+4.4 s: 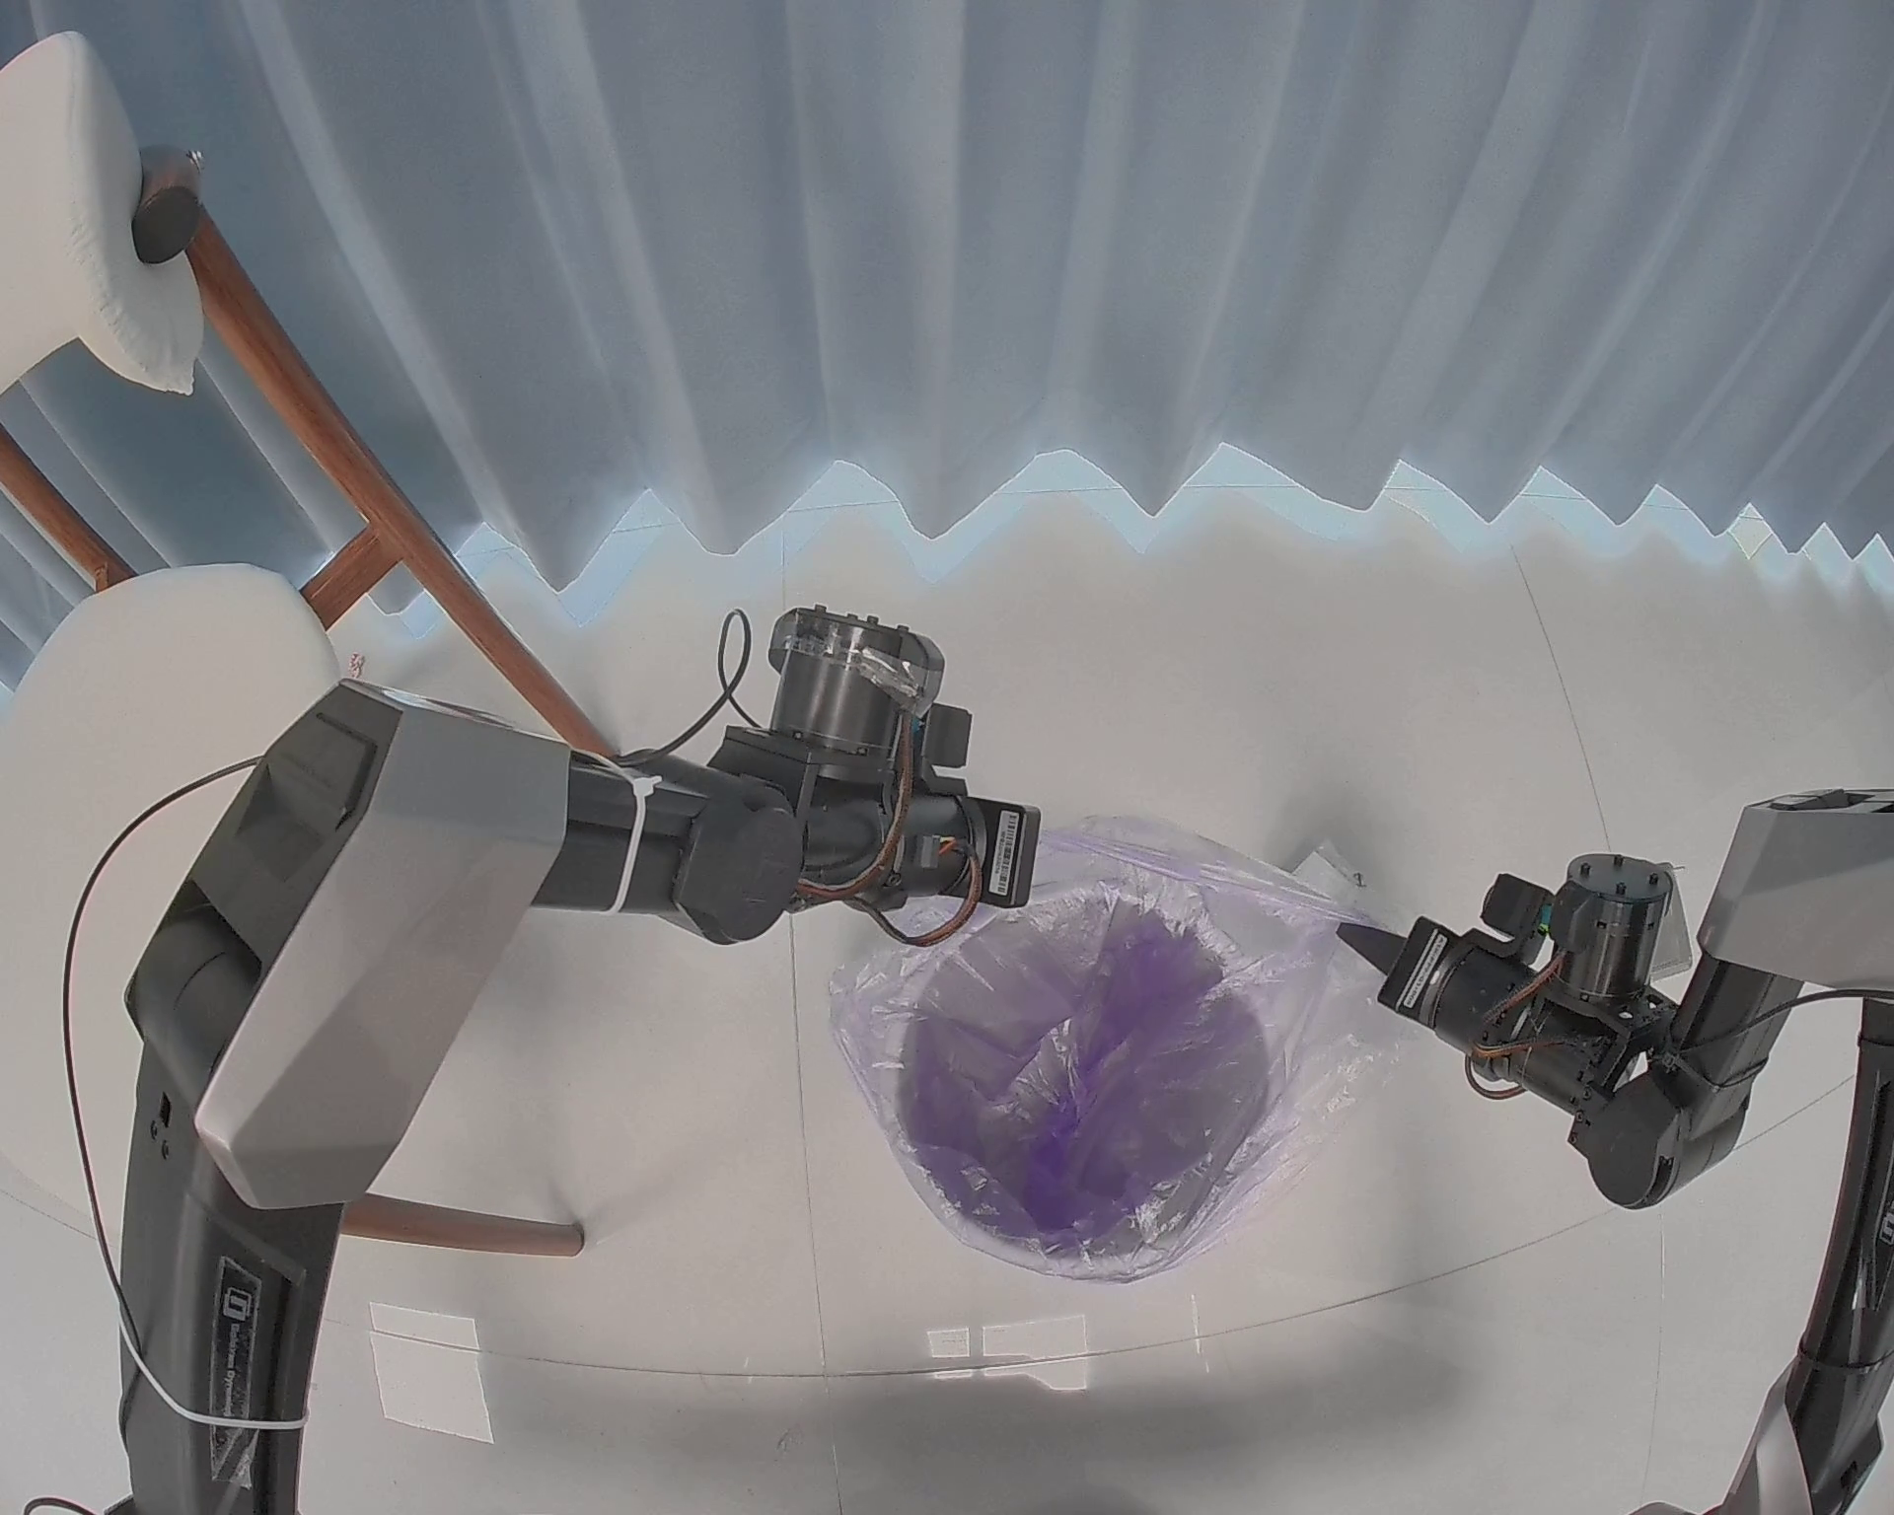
robot's left gripper: (1022, 837)/(1029, 838) (998, 836)/(1004, 837) (999, 822)/(1006, 823) (929, 796)/(1062, 790) (883, 797)/(1031, 778) (759, 670)/(940, 674) (545, 739)/(731, 799) (424, 657)/(597, 684) (465, 684)/(640, 720) (463, 761)/(635, 811) (471, 791)/(642, 849)
robot's right gripper: (1348, 936)/(1352, 938) (1335, 967)/(1339, 969) (1322, 966)/(1327, 968) (1300, 963)/(1375, 1000) (1341, 989)/(1408, 1037) (1321, 1000)/(1388, 1042) (1280, 1042)/(1358, 1016) (1352, 1052)/(1410, 1074) (1353, 1104)/(1419, 1130) (1367, 1099)/(1371, 1101) (1344, 1079)/(1348, 1081)

